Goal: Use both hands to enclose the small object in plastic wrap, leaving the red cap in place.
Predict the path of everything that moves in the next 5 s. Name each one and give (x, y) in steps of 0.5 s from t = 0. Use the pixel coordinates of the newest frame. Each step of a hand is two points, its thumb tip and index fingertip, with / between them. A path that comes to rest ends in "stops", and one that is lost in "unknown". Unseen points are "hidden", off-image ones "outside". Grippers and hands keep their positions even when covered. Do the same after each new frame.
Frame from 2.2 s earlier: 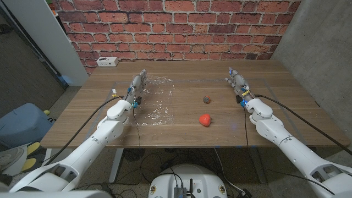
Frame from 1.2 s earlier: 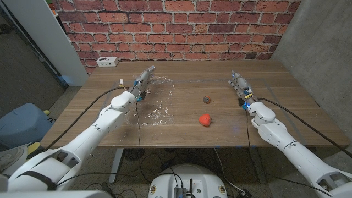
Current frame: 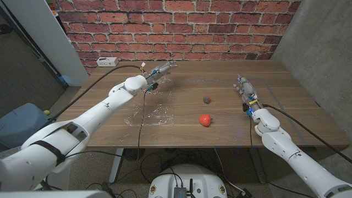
left robot hand: (170, 73)/(178, 65) (180, 72)/(187, 68) (189, 73)/(194, 69) (199, 77)/(201, 68) (204, 83)/(208, 72) (204, 88)/(212, 77) (203, 93)/(213, 82) (202, 96)/(214, 86) (201, 98)/(214, 90) (201, 100)/(213, 94) (202, 101)/(214, 97)
right robot hand: (234, 85)/(239, 78) (235, 85)/(239, 78) (235, 86)/(240, 79) (236, 87)/(241, 80) (237, 88)/(242, 81) (238, 89)/(243, 82) (239, 90)/(244, 83) (239, 90)/(245, 84) stops

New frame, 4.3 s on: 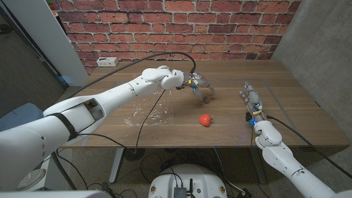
small gray and orange ball: (207, 100) (207, 100) (207, 100) (207, 100) (207, 100) (206, 99) (205, 98) (203, 94) (199, 89) (195, 86) (189, 85)
left robot hand: (201, 100)/(213, 92) (202, 101)/(214, 95) (202, 102)/(214, 98) (202, 103)/(214, 100) (202, 103)/(213, 101) (202, 102)/(210, 101) (200, 100)/(207, 102) (199, 96)/(206, 100) (195, 91)/(202, 94) (191, 89)/(198, 90) (186, 88)/(192, 89)
right robot hand: (240, 91)/(245, 85) (240, 92)/(245, 85) (239, 92)/(245, 86) (239, 92)/(245, 86) (238, 92)/(244, 86) (238, 92)/(244, 86) (238, 91)/(243, 85) (237, 90)/(242, 84) (235, 88)/(240, 82) (234, 88)/(239, 81) (232, 87)/(236, 80)

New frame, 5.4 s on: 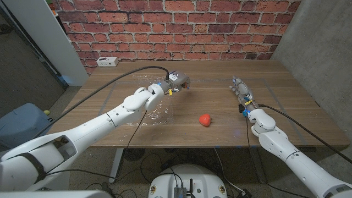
small gray and orange ball: (184, 85) (178, 86) (172, 87) (166, 89) (162, 91) (158, 93) hidden hidden hidden hidden hidden
left robot hand: (181, 88)/(188, 89) (175, 89)/(181, 89) (169, 91)/(175, 90) (164, 93)/(169, 92) (160, 95)/(165, 93) (157, 97)/(161, 96) (155, 98)/(160, 97) (154, 99)/(160, 96) (155, 99)/(161, 96) (156, 99)/(164, 94) (159, 100)/(165, 94)
right robot hand: (230, 86)/(234, 80) (227, 86)/(231, 79) (224, 85)/(227, 78) (222, 84)/(224, 77) (220, 83)/(223, 77) (219, 83)/(222, 76) (219, 83)/(222, 76) (218, 82)/(222, 76) (218, 82)/(222, 75) (219, 82)/(222, 76) (216, 84)/(218, 78)

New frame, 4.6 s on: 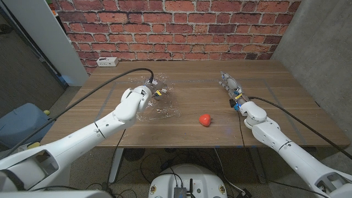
left robot hand: (157, 99)/(165, 94) (160, 100)/(165, 94) (163, 101)/(166, 94) (163, 103)/(164, 96) (160, 107)/(160, 99) (154, 110)/(155, 102) (149, 112)/(149, 105) (145, 114)/(145, 108) (144, 115)/(143, 109) stops
right robot hand: (219, 82)/(222, 76) (215, 84)/(218, 79) (212, 87)/(213, 82) (207, 90)/(208, 85) (201, 95)/(201, 88) (197, 100)/(195, 92) (194, 105)/(189, 96) (189, 108)/(185, 99) (187, 108)/(182, 100) stops

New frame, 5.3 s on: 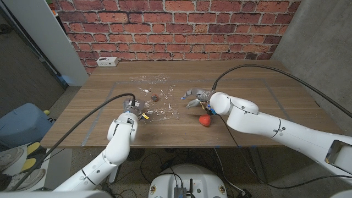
left robot hand: (143, 114)/(142, 108) (148, 110)/(143, 103) (151, 109)/(145, 105) (150, 112)/(143, 107) (149, 114)/(140, 110) (147, 117)/(137, 112) (146, 117)/(137, 113) (143, 117)/(136, 113) (139, 117)/(135, 113) (135, 112)/(134, 105) (133, 109)/(130, 101)
right robot hand: (186, 107)/(181, 99) (185, 113)/(180, 102) (183, 116)/(179, 106) (180, 116)/(175, 107) (178, 117)/(171, 109) (175, 117)/(167, 111) (173, 117)/(169, 114) (172, 116)/(170, 113) (170, 114)/(171, 112) (171, 110)/(173, 108) (174, 101)/(174, 100)

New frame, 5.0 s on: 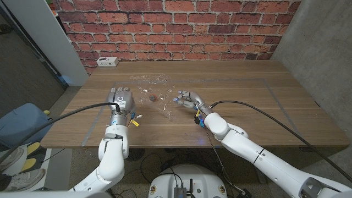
clear plastic wrap: (152, 96) (152, 95) (152, 94) (152, 94) (152, 93) (152, 91) (151, 90) stops
left robot hand: (133, 109)/(130, 101) (131, 107)/(128, 99) (133, 104)/(129, 96) (135, 100)/(131, 93) (136, 94)/(132, 89) (137, 92)/(132, 87) (136, 90)/(132, 85) (134, 89)/(130, 84) stops
right robot hand: (174, 101)/(174, 100) (175, 95)/(175, 93) (171, 98)/(173, 95) (168, 101)/(172, 97) (167, 104)/(170, 98) (163, 102)/(165, 97) (160, 97)/(162, 93) (158, 87)/(163, 84) (157, 91)/(161, 88) (157, 96)/(159, 92) (157, 99)/(158, 96)

